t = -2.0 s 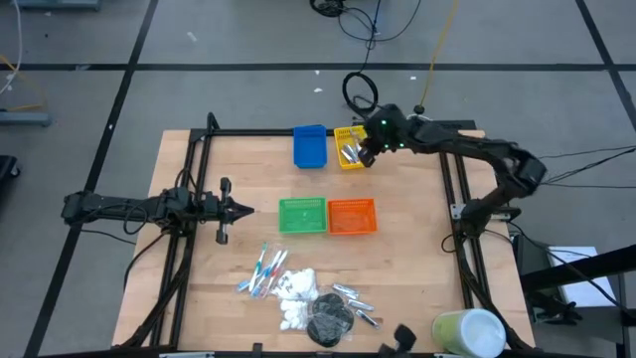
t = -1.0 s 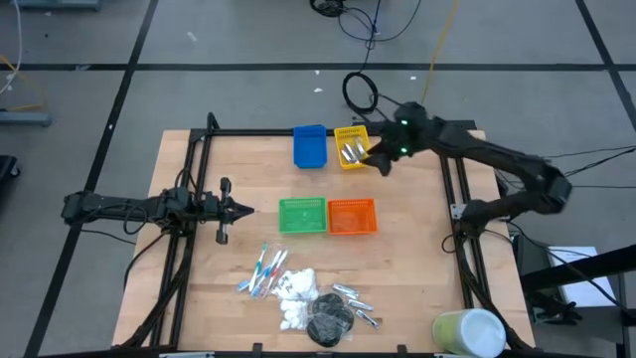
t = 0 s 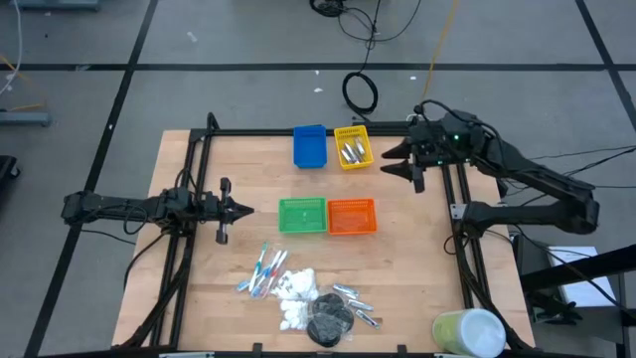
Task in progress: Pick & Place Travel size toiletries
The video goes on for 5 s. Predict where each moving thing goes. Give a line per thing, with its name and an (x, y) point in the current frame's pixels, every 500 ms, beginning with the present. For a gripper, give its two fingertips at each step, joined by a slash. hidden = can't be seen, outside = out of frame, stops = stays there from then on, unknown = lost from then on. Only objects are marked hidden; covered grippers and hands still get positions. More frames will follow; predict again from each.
small silver toothpaste tube: (346, 290) (346, 290) (346, 290) (346, 290) hidden hidden (344, 271) (345, 273) (348, 276) stops
black disc in clear wrapper: (328, 307) (328, 307) (328, 307) (328, 307) (329, 305) (330, 299) (337, 281) (337, 281) (336, 287) (336, 294) (336, 294)
robot's right gripper: (384, 164)/(384, 154) (365, 178)/(367, 167) (356, 243)/(355, 228) (344, 286)/(342, 271) (343, 299)/(343, 285) (344, 285)/(345, 278) (342, 276)/(342, 273) (338, 251)/(338, 249) (348, 278)/(348, 275) (349, 282)/(348, 273) (350, 279)/(348, 268)

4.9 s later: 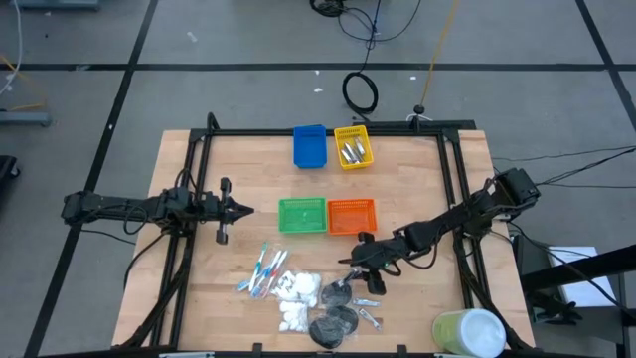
small silver toothpaste tube: (350, 277) (349, 279) (348, 279) (348, 257) (351, 206) (353, 155) stops
robot's right gripper: (351, 279)/(349, 267) (347, 284)/(345, 274) (347, 283)/(347, 282) (344, 274)/(344, 274) (342, 176)/(342, 176) (356, 142)/(356, 142) (354, 140)/(356, 138) (339, 192)/(340, 182) (361, 292)/(360, 279) (367, 324)/(366, 313) (374, 302)/(374, 293)

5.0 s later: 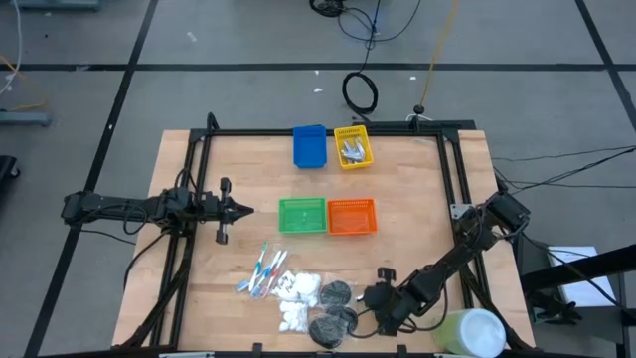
robot's right gripper: (374, 302)/(374, 293) (372, 292)/(372, 288) (363, 284)/(363, 281) (341, 218)/(342, 216) (349, 145)/(351, 143) (348, 135)/(350, 132) (343, 141)/(347, 136) (331, 217)/(330, 207) (354, 279)/(351, 269) (360, 293)/(354, 277) (363, 295)/(358, 281)

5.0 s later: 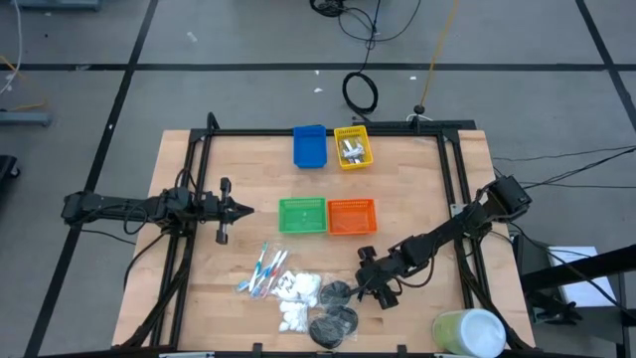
small silver toothpaste tube: (360, 287) hidden hidden hidden (352, 145) (351, 146) stops
robot's right gripper: (363, 295)/(358, 281) (361, 294)/(359, 290) (362, 292)/(360, 289) (344, 236)/(344, 233) (351, 147)/(353, 146) (352, 144)/(354, 142) (353, 141)/(358, 137) (360, 137)/(366, 133) (367, 137)/(373, 133) (360, 147)/(365, 143) (361, 140)/(366, 136)

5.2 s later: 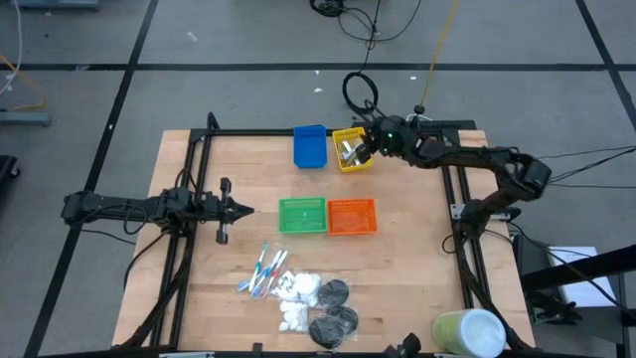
robot's left gripper: (255, 211)/(255, 211) (255, 211)/(255, 211) (255, 211)/(255, 211) (255, 211)/(255, 211) (255, 211)/(255, 211) (255, 211)/(255, 211) (251, 206)/(251, 206) (252, 201)/(252, 201) (252, 190)/(252, 190) (252, 215)/(252, 215) (258, 251)/(258, 251)
robot's right gripper: (360, 133)/(365, 130) (342, 171)/(343, 168) (365, 220)/(365, 220) (398, 215)/(398, 215) (409, 206)/(409, 206) (414, 224)/(414, 224) (414, 240)/(414, 240) (406, 233)/(406, 233) stops

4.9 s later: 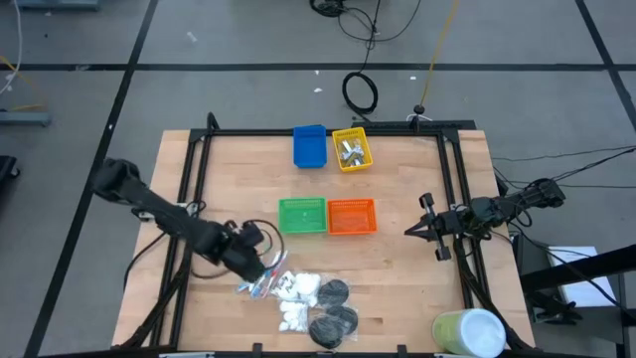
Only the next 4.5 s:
wrapped teal and white toothbrush: (258, 267) (258, 267) (258, 267) (255, 264) (251, 257) (261, 233) (281, 184) (302, 135) (307, 133) (309, 142)
wrapped blue and white toothbrush: (257, 274) (257, 274) (257, 274) (254, 271) (248, 266) stops
robot's left gripper: (256, 251)/(256, 251) (259, 242)/(264, 247) (254, 242)/(264, 250) (260, 246)/(266, 250) (260, 243)/(261, 244) (265, 229)/(265, 229) (290, 179)/(290, 179) (300, 114)/(300, 114) (311, 122)/(311, 122) (309, 129)/(309, 129)

